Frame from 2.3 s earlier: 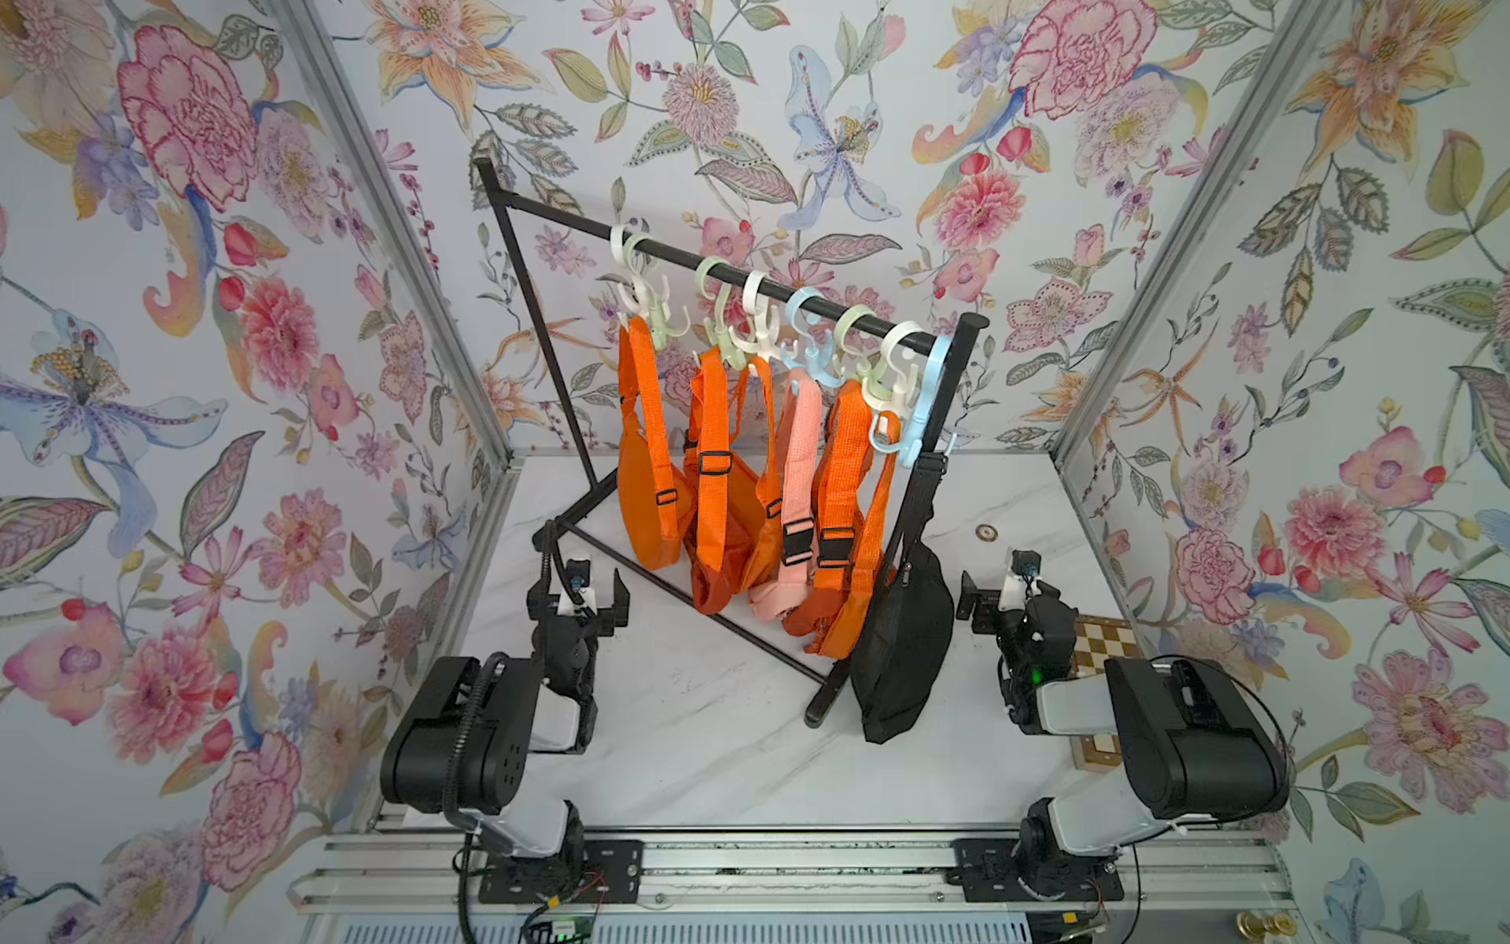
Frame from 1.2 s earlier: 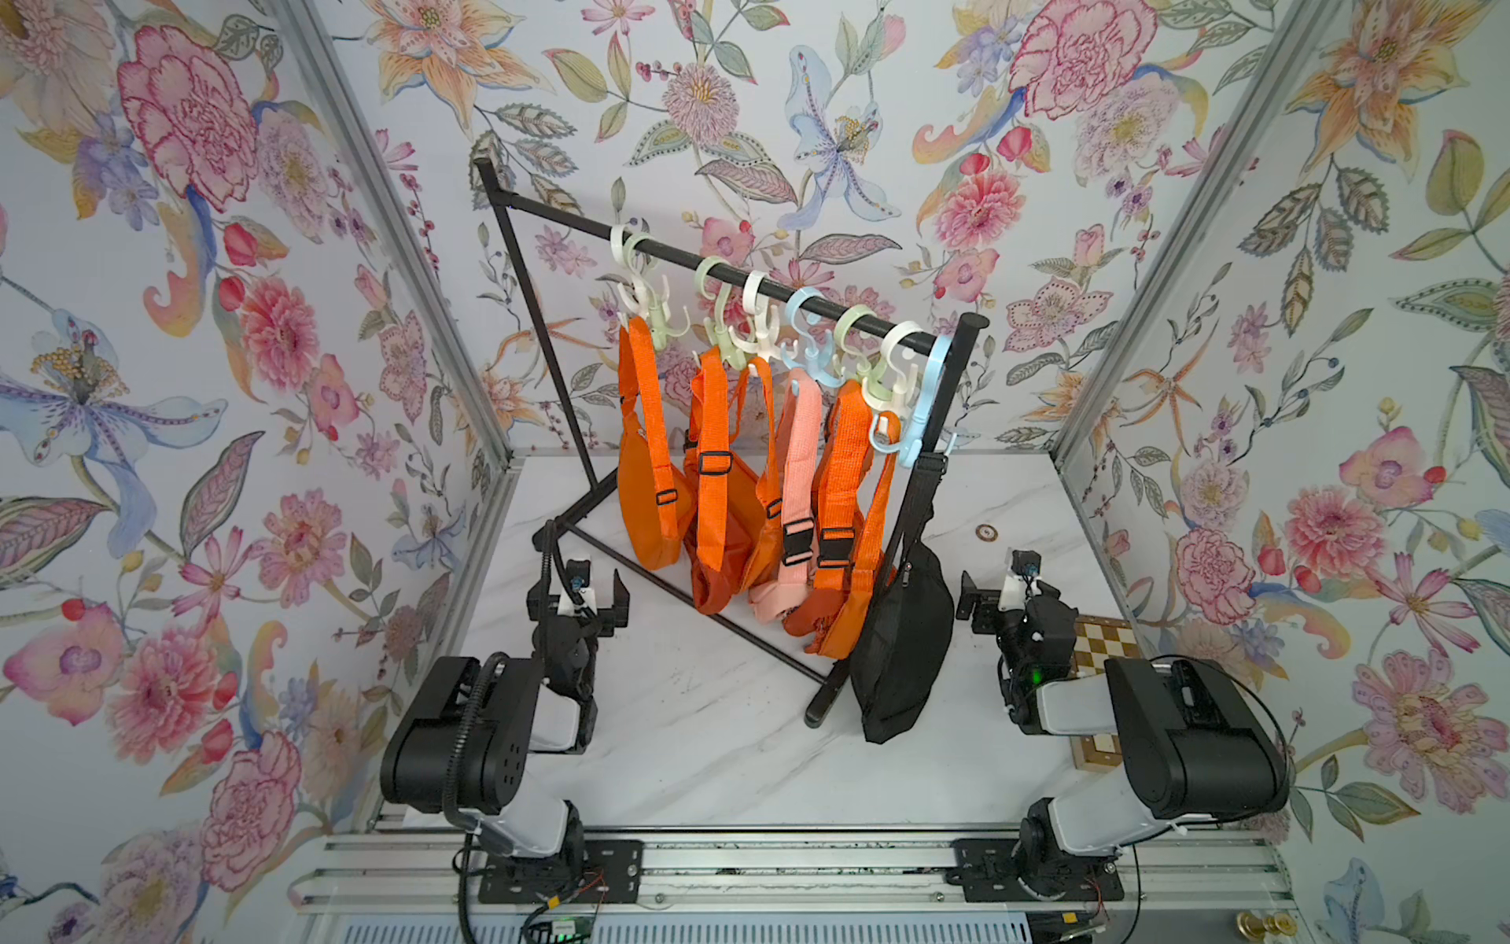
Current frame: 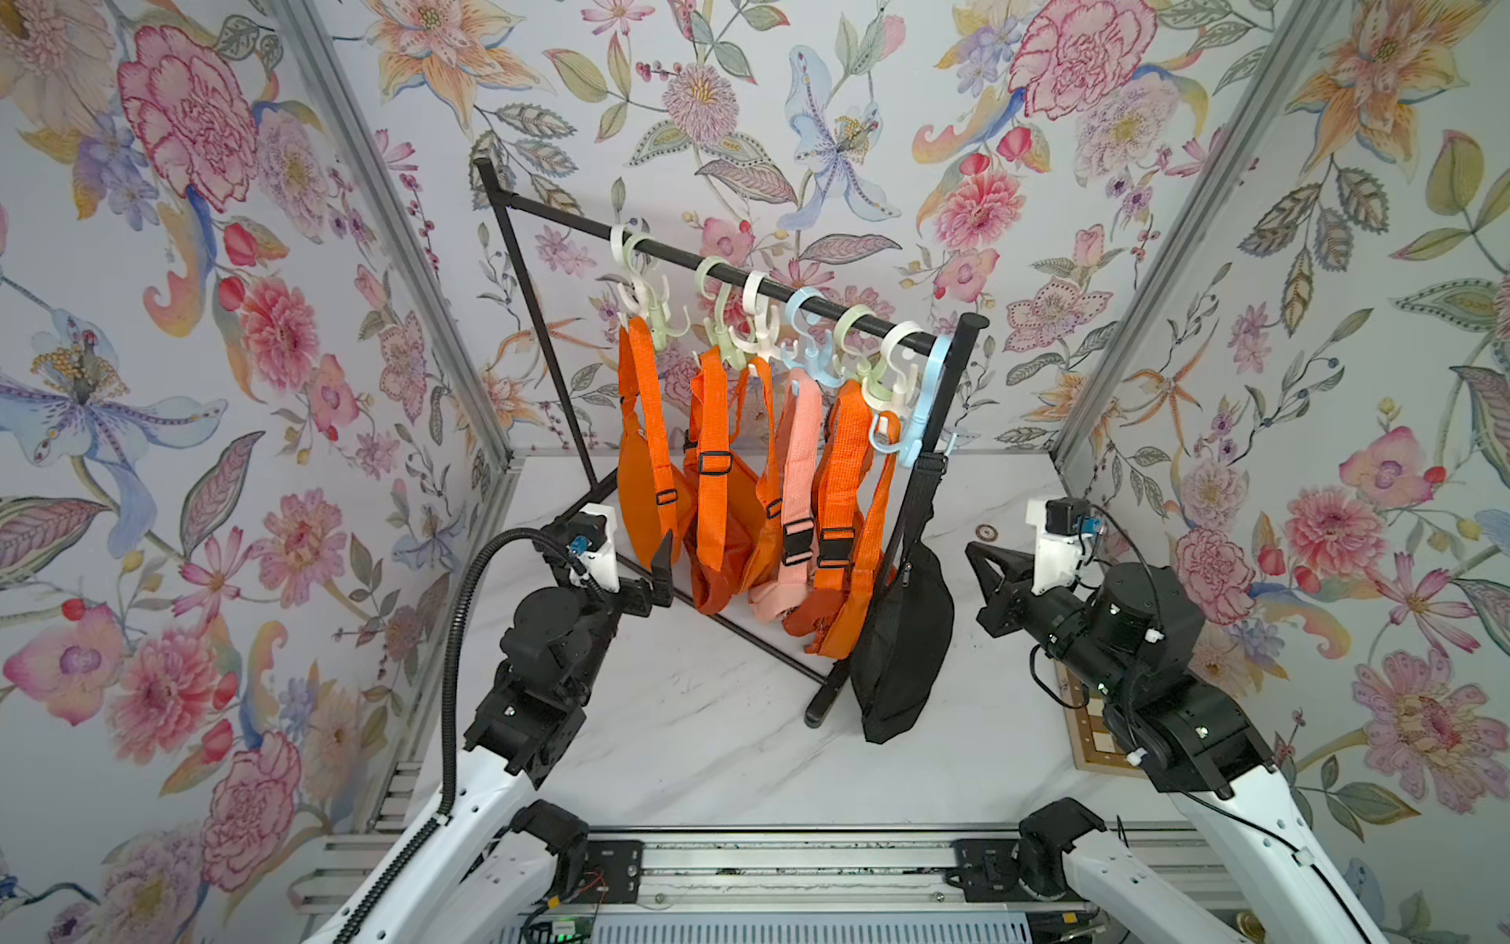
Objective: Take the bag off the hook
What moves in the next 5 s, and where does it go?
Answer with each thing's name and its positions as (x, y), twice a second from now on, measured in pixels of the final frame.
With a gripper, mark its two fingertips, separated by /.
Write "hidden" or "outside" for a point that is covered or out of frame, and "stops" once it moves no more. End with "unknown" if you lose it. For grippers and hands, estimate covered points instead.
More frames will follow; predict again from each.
black clothes rack with hooks: (729, 425) (730, 424) (743, 409) (763, 381) (770, 359) stops
orange crescent bag: (651, 479) (651, 479) (659, 478) (679, 469) (702, 450) stops
dark orange zippered waist bag: (715, 507) (715, 507) (728, 500) (756, 476) (775, 444) (787, 436) stops
orange crescent bag: (753, 503) (753, 503) (764, 495) (786, 471) (797, 440) stops
pink waist bag: (788, 524) (789, 524) (807, 514) (839, 486) (854, 449) (864, 437) stops
orange sling bags: (842, 545) (843, 544) (861, 527) (889, 485) (901, 441) (910, 422) stops
black bag: (901, 632) (900, 632) (917, 609) (947, 553) (963, 491) (971, 464) (980, 463) (966, 467) stops
robot's left gripper: (598, 520)/(672, 534) (607, 527)/(678, 543) (608, 528)/(680, 543) (607, 530)/(678, 544) (605, 534)/(676, 548) (604, 534)/(675, 546) (597, 517)/(670, 525) (592, 486)/(667, 493) (610, 443)/(686, 448) (582, 433)/(659, 434) (612, 413)/(678, 418)
robot's right gripper: (966, 547)/(967, 547) (880, 573)/(881, 572) (895, 530)/(896, 530) (914, 489)/(914, 490) (916, 434)/(916, 434) (921, 436)/(925, 437) (975, 403)/(993, 410) (1020, 411)/(1055, 426) (1019, 400)/(1057, 412) (813, 460)/(858, 437) (703, 425)/(743, 407)

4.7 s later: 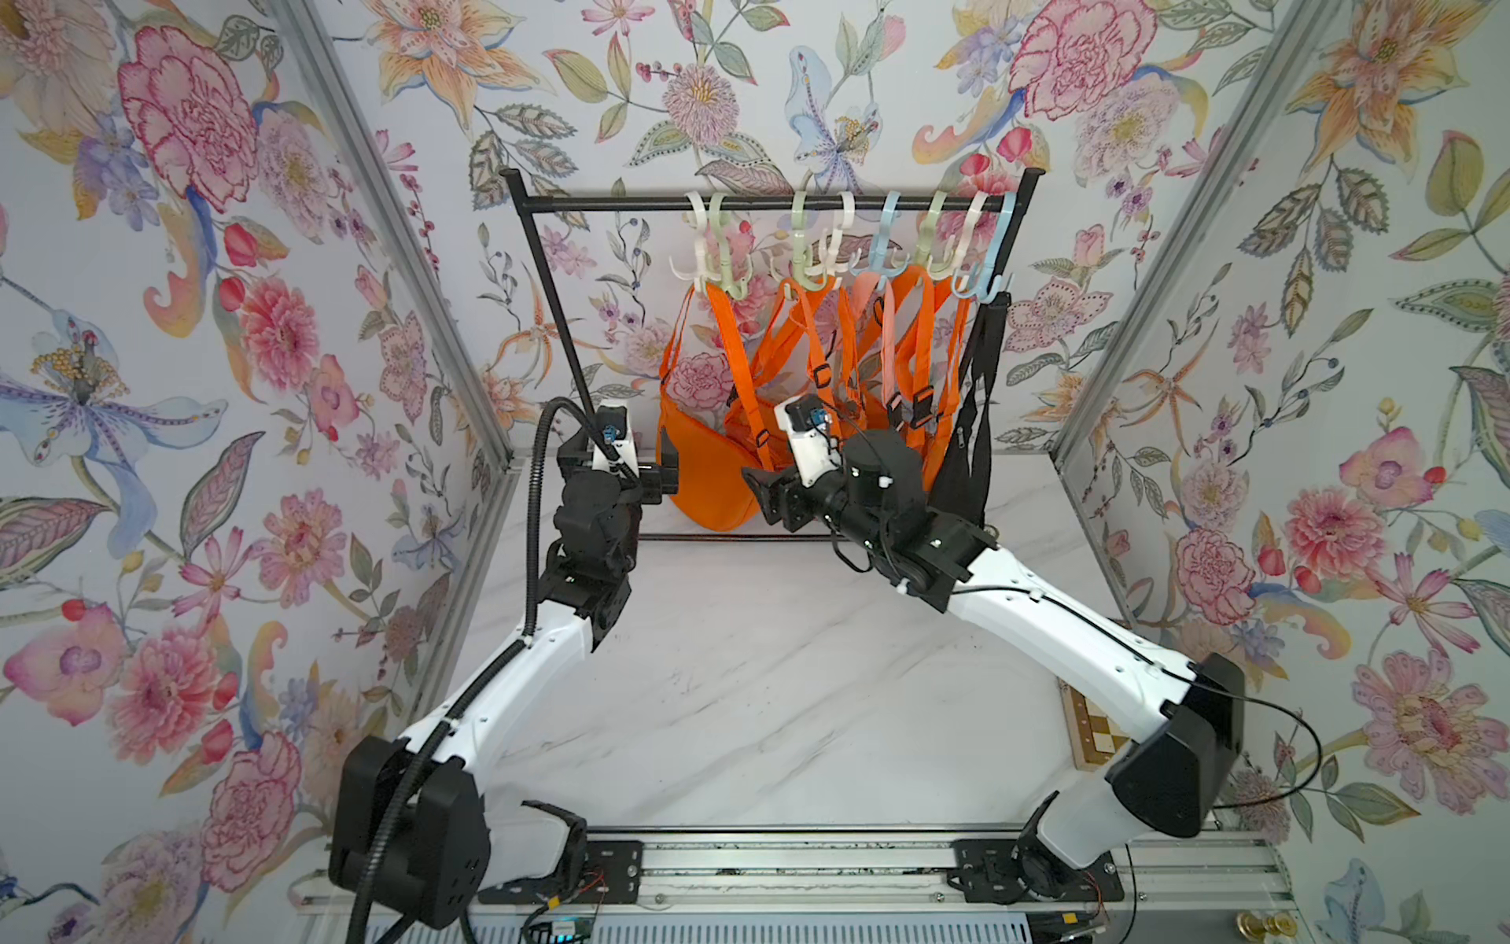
orange crescent bag: (715, 448) (713, 451) (713, 451) (713, 449) (711, 447) (712, 446) (714, 446) (714, 439) (712, 428) stops
robot's left gripper: (588, 426)/(662, 429) (614, 403)/(678, 408) (614, 345)/(678, 354) (640, 327)/(688, 343) (659, 316)/(692, 330) (678, 326)/(680, 326) (687, 317)/(690, 318) (684, 309)/(686, 310) (670, 278)/(672, 279) (664, 259)/(667, 260) (666, 260)/(668, 261)
robot's right gripper: (746, 469)/(789, 443) (698, 407)/(738, 391) (711, 374)/(750, 360) (700, 392)/(732, 378) (718, 382)/(749, 370) (714, 378)/(746, 366) (731, 352)/(747, 347) (731, 352)/(732, 351) (740, 315)/(741, 315) (748, 317)/(749, 317) (754, 319)/(754, 319)

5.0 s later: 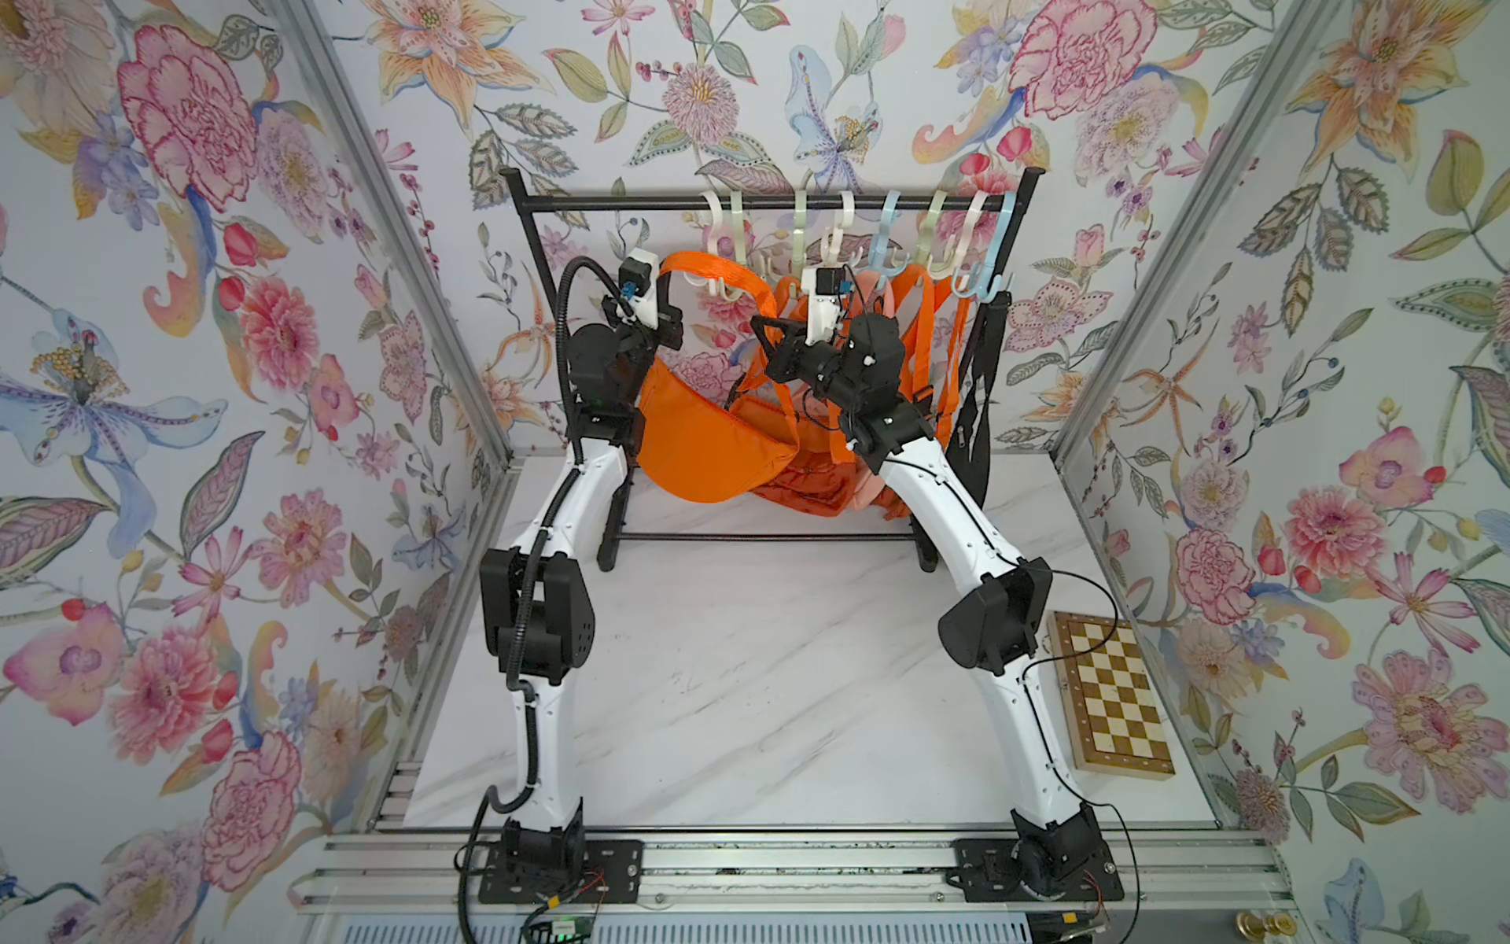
orange crescent bag: (710, 420) (698, 411) (704, 397) (696, 445) (681, 530) (665, 620) (668, 677) (685, 686) (677, 674) stops
robot's left gripper: (666, 261)/(668, 261) (659, 242)/(661, 243) (654, 212)/(656, 213) (643, 266)/(646, 267) (614, 373)/(617, 373) (570, 477)/(573, 477) (561, 546)/(563, 545) (553, 564)/(555, 563) (543, 564)/(551, 562) (532, 560)/(590, 545) (523, 536)/(588, 521)
robot's right gripper: (752, 319)/(753, 319) (750, 315)/(751, 315) (750, 288)/(751, 288) (744, 345)/(745, 344) (736, 439)/(736, 439) (711, 537)/(711, 536) (686, 555)/(687, 555) (669, 533)/(669, 533) (659, 533)/(672, 531) (665, 541)/(689, 535) (682, 527)/(708, 515)

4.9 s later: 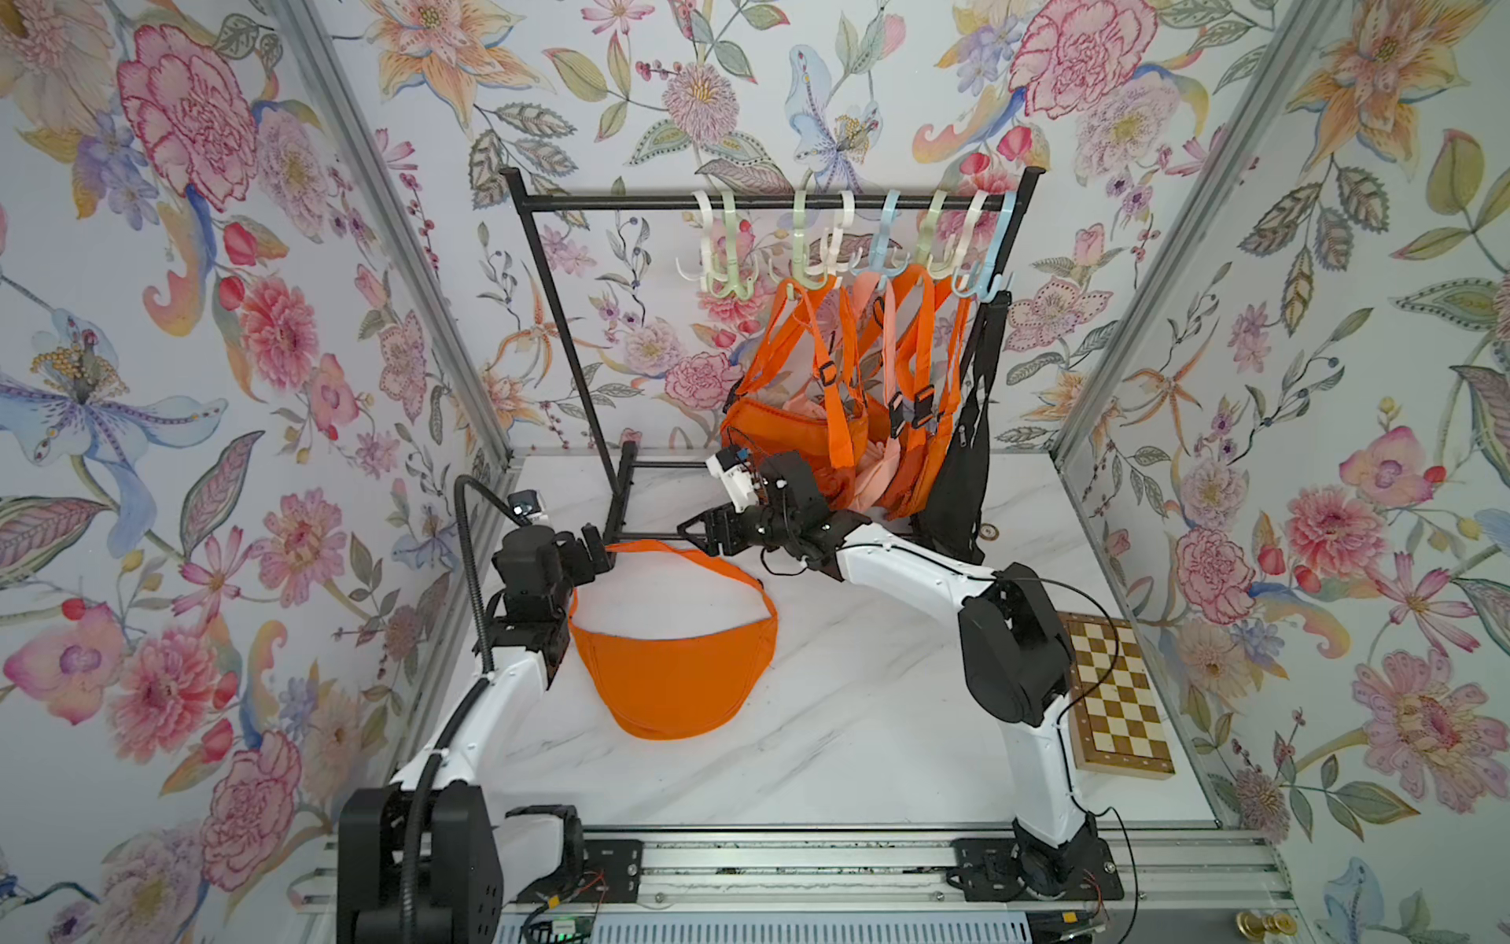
robot's left gripper: (526, 545)/(589, 529) (535, 521)/(603, 519) (615, 473)/(681, 492) (683, 377)/(722, 393) (729, 344)/(763, 364) (757, 323)/(772, 333) (771, 334)/(773, 336) (770, 316)/(772, 318) (769, 317)/(771, 318) (759, 288)/(761, 290) (718, 271)/(721, 272)
robot's right gripper: (679, 531)/(704, 520) (691, 541)/(719, 519) (798, 525)/(829, 506) (860, 434)/(876, 430) (826, 398)/(846, 394) (813, 403)/(832, 398) (812, 386)/(838, 379) (799, 361)/(822, 357) (806, 364)/(808, 364) (825, 338)/(826, 338) (819, 349)/(820, 348)

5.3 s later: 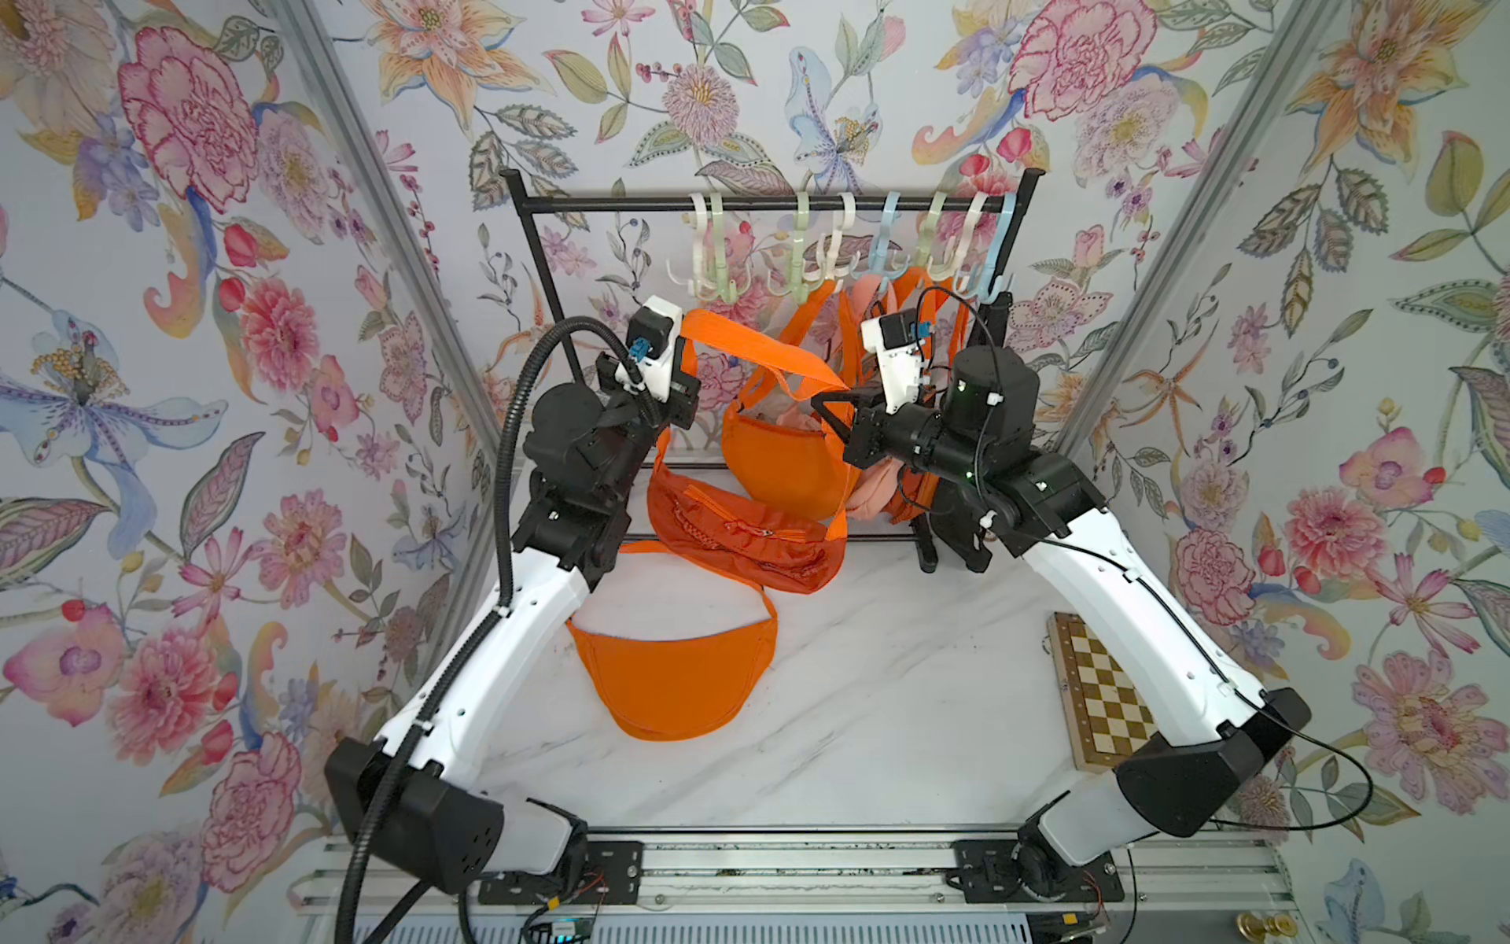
dark orange zippered waist bag: (748, 503) (731, 611) (732, 697) (736, 697) (739, 690) stops
robot's left gripper: (683, 319)/(686, 321) (635, 469)/(638, 471) (634, 570)/(637, 571) (645, 554)/(647, 555) (648, 549)/(653, 550) (608, 547)/(667, 548) (618, 535)/(680, 542) (634, 576)/(693, 589) (624, 492)/(689, 513) (702, 366)/(763, 398) (763, 321)/(815, 354)
robot's right gripper: (815, 398)/(817, 397) (788, 526)/(789, 524) (783, 598)/(784, 596) (775, 580)/(776, 579) (767, 565)/(769, 565) (765, 568)/(785, 564) (776, 538)/(798, 531) (785, 549)/(809, 541) (820, 524)/(844, 515) (853, 513)/(879, 505) (854, 515)/(879, 508)

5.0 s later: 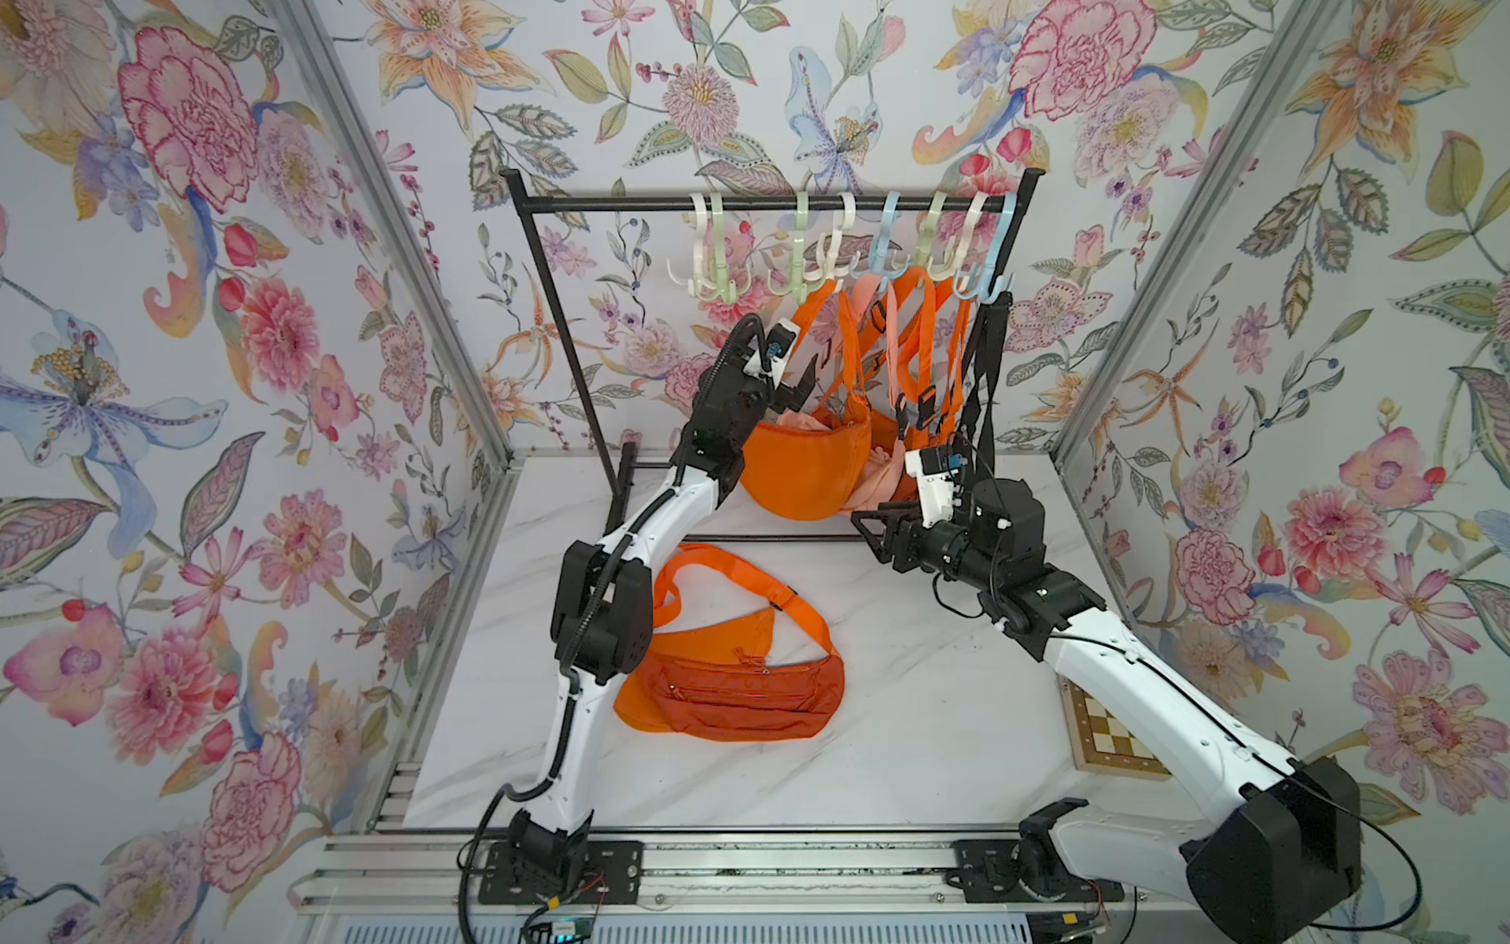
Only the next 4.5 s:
orange crescent bag: (805, 446) (807, 446) (808, 445) (809, 444) (810, 443) (806, 442) (788, 442) stops
robot's left gripper: (763, 321)/(815, 354) (779, 347)/(781, 348) (781, 328)/(783, 329) (786, 318)/(788, 319) (786, 321)/(787, 322) (782, 323)/(784, 324) (741, 319)/(743, 320) stops
robot's right gripper: (854, 515)/(879, 508) (846, 525)/(871, 518) (862, 451)/(890, 446) (854, 369)/(879, 364) (853, 366)/(878, 362) (864, 336)/(887, 333) (857, 353)/(874, 350) (879, 351)/(902, 344) (812, 341)/(833, 328) (802, 371)/(825, 362)

